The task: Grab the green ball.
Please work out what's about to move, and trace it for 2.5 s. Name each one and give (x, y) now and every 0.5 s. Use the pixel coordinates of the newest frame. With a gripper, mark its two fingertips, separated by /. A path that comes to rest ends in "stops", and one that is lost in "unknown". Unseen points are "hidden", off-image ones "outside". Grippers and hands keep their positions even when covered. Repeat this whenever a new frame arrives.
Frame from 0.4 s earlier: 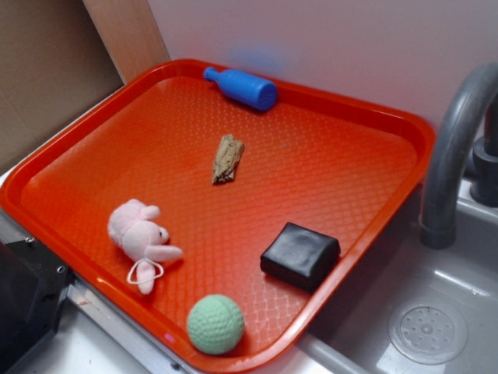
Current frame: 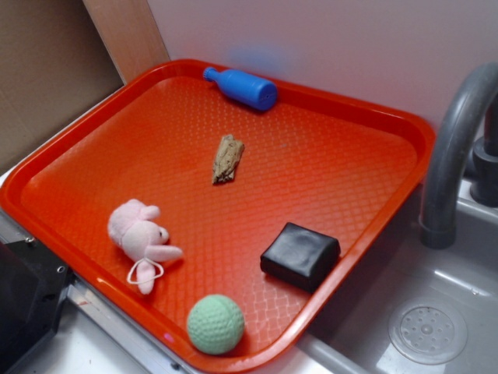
green ball: (216, 324) (216, 324) (216, 324) hidden hidden (136, 209)
robot's right gripper: outside (112, 154)/(113, 189) (182, 250)/(171, 308) (240, 283)/(229, 339) (249, 311)/(242, 358) (200, 243)/(196, 279)

